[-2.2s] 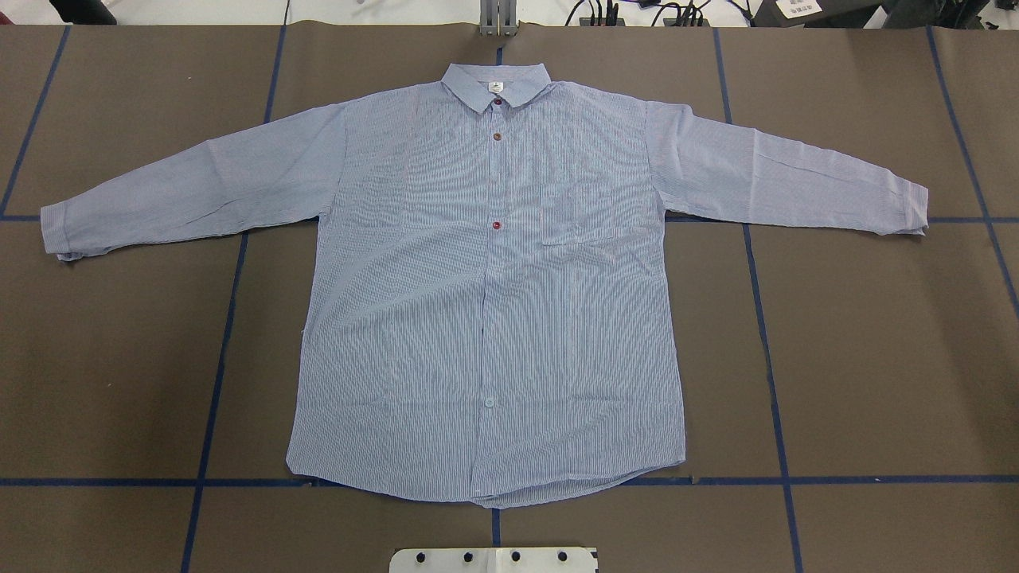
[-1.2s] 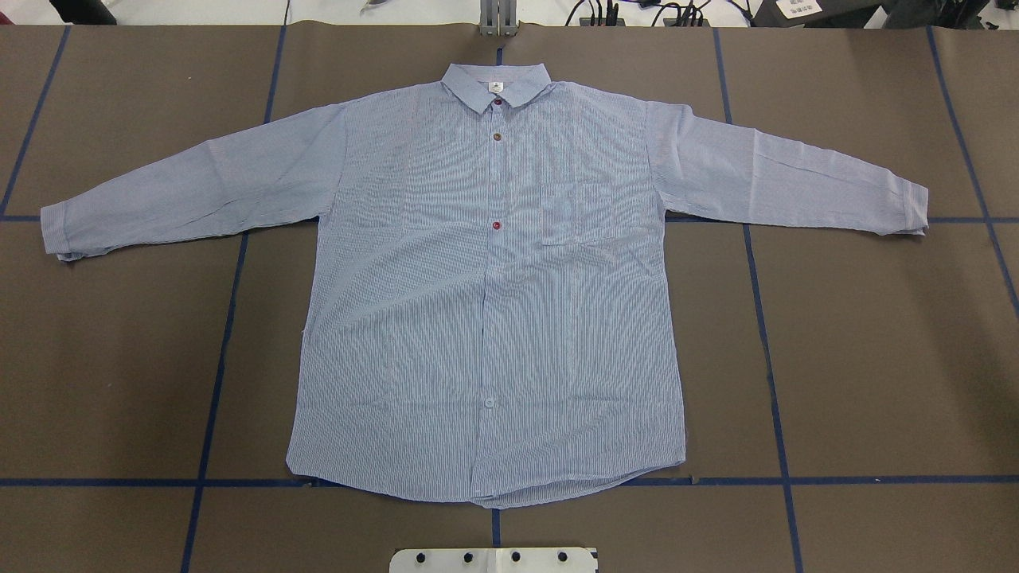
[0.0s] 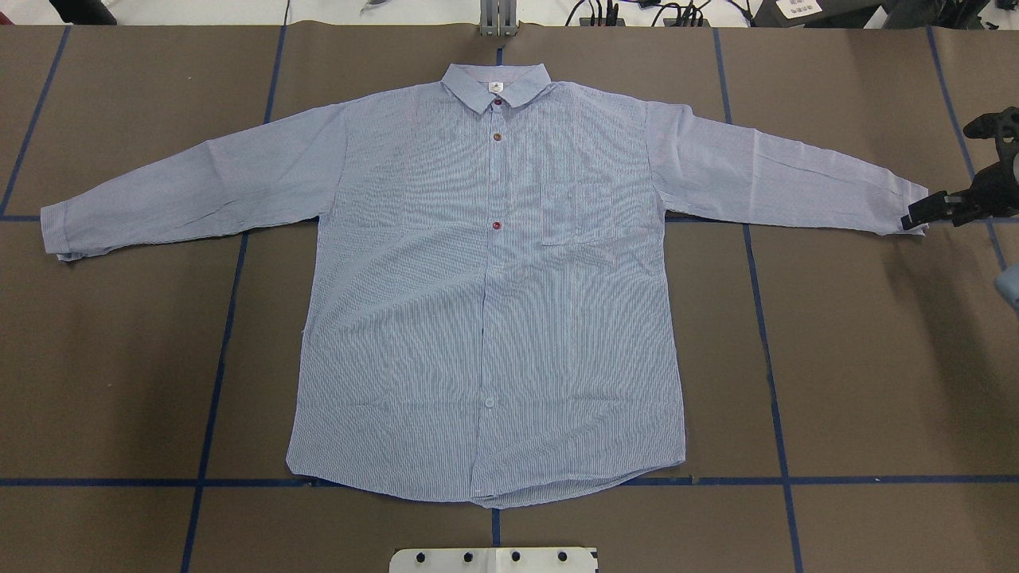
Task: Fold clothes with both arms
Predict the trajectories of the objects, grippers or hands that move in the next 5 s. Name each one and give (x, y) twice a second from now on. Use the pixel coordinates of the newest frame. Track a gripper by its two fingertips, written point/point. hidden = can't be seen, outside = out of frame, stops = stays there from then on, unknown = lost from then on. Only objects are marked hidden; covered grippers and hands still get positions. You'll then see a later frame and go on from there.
robot's right gripper: (906, 223)/(954, 220) (902, 220)/(933, 219) (900, 224)/(926, 223) (906, 223)/(934, 222) (915, 221)/(943, 220) (919, 207)/(948, 207) (919, 203)/(950, 204) (923, 209)/(954, 210) (918, 213)/(949, 214) (914, 217)/(945, 217) (917, 218)/(941, 218)

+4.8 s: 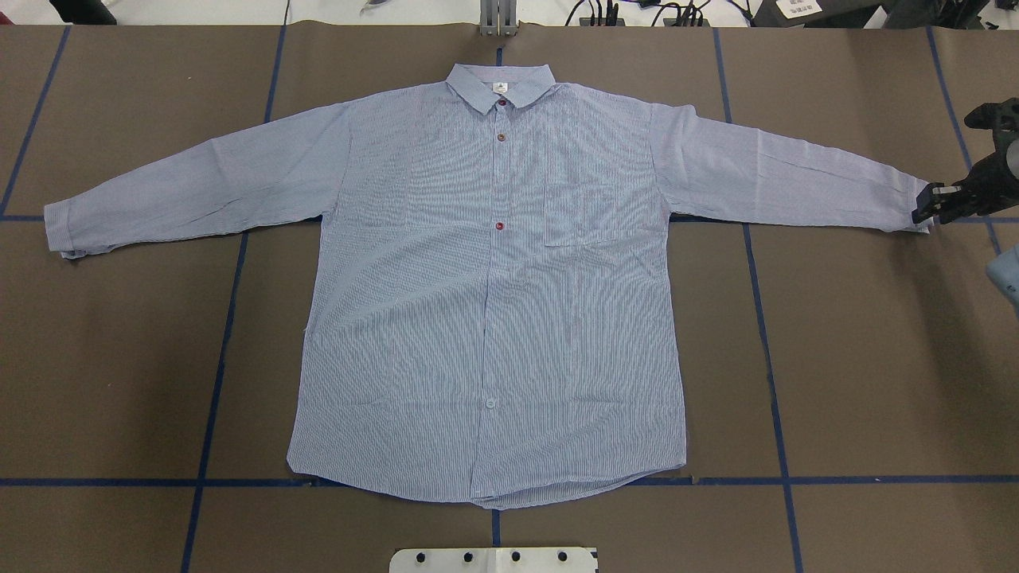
blue striped long-sleeved shirt: (492, 269) (492, 269) (492, 269) (492, 269) (491, 269) (488, 270) (480, 271) (473, 273) (464, 276) (457, 278) (453, 280)
robot's right gripper: (916, 218)/(942, 218) (919, 218)/(940, 219) (917, 220)/(938, 220) (917, 222)/(935, 222) (922, 219)/(923, 219) (905, 197)/(906, 197) (884, 157)/(885, 157) (773, 125)/(773, 125) (655, 110)/(655, 110) (545, 107)/(545, 107) (482, 116)/(482, 115)

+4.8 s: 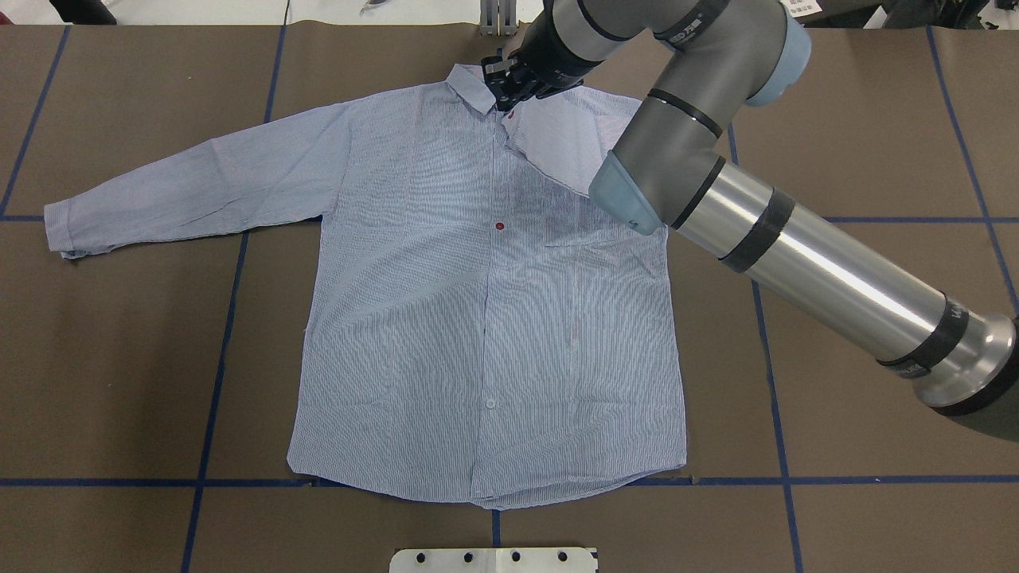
robot's left gripper: outside outside outside outside outside outside outside outside outside/(0, 144) (9, 178)/(65, 169) (16, 205)/(70, 198)
robot's right gripper: (499, 107)/(500, 107) (460, 124)/(460, 124) (429, 151)/(430, 151) (423, 171)/(424, 171) (417, 173)/(417, 173) (393, 177)/(410, 174) (362, 175)/(417, 168) (402, 172)/(464, 167) (540, 149)/(601, 145) (686, 126)/(747, 113) (744, 129)/(805, 113)

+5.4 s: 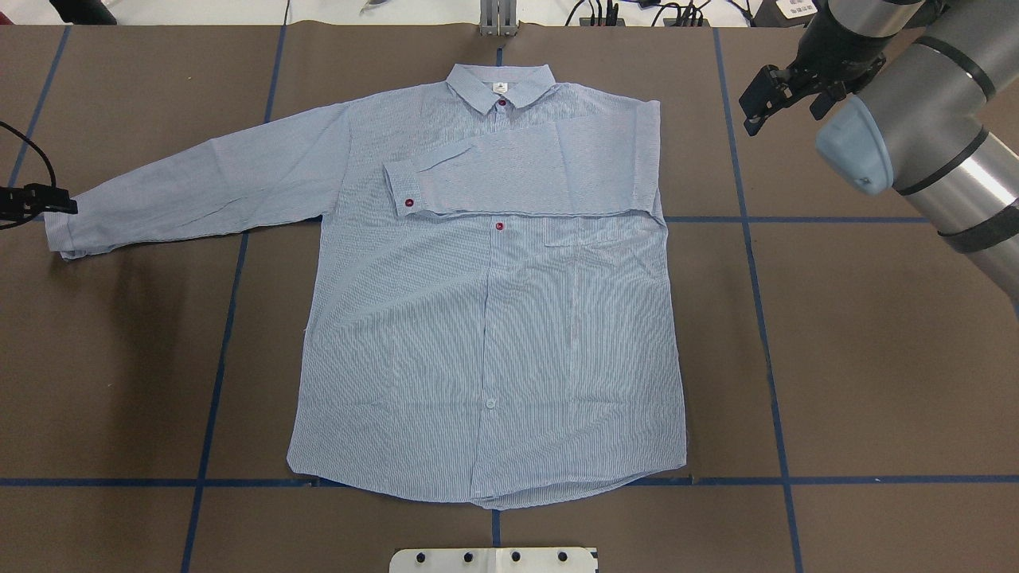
robot's left gripper: (22, 214)/(72, 208) (28, 219)/(71, 214) (35, 221)/(64, 218) (30, 227)/(55, 224) (32, 229)/(52, 226) (36, 225)/(57, 222) (38, 225)/(58, 222) stops

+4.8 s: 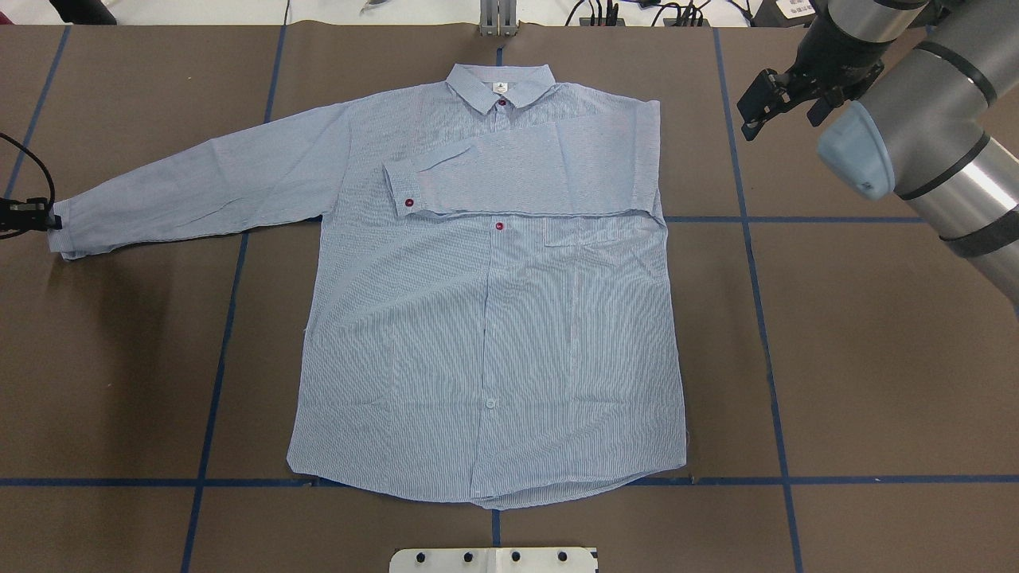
blue striped long-sleeved shirt: (452, 280) (452, 280) (452, 280) (454, 281) (458, 282) (462, 283) (475, 287) (486, 291) stops
robot's left gripper: (45, 224)/(57, 223) (43, 227)/(56, 225) (44, 227)/(54, 226) (49, 228)/(49, 228) (65, 220)/(65, 220) (142, 149)/(143, 149) (287, 149)/(287, 149) (392, 145)/(392, 145) (427, 130)/(427, 130) (451, 122)/(451, 122) (494, 101)/(494, 100)
robot's right gripper: (748, 136)/(808, 123) (747, 136)/(808, 122) (748, 135)/(808, 121) (756, 128)/(817, 114) (788, 135)/(850, 123) (825, 170)/(888, 159) (869, 198)/(933, 188) (875, 201)/(940, 191) stops

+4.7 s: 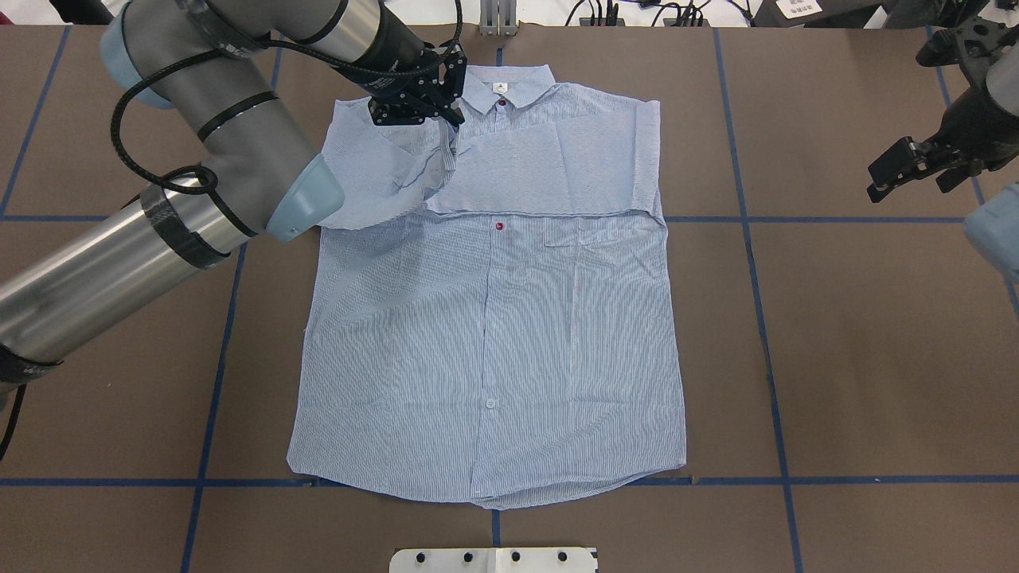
robot's left gripper: (460, 119)/(461, 119) (506, 99)/(507, 98) (528, 144)/(529, 144) (548, 180)/(548, 180) (569, 199)/(569, 199) (590, 216)/(624, 198) (511, 239)/(560, 211) (410, 236)/(462, 208) (329, 230)/(391, 211) (312, 232)/(376, 216) (312, 234)/(376, 217)
robot's right gripper: (874, 197)/(939, 187) (877, 198)/(942, 188) (876, 197)/(941, 188) (874, 199)/(940, 190) (873, 201)/(938, 192) (865, 193)/(930, 185) (841, 193)/(906, 189) (758, 261)/(818, 264) (666, 375)/(727, 378) (649, 428)/(710, 432) (652, 446)/(714, 451)

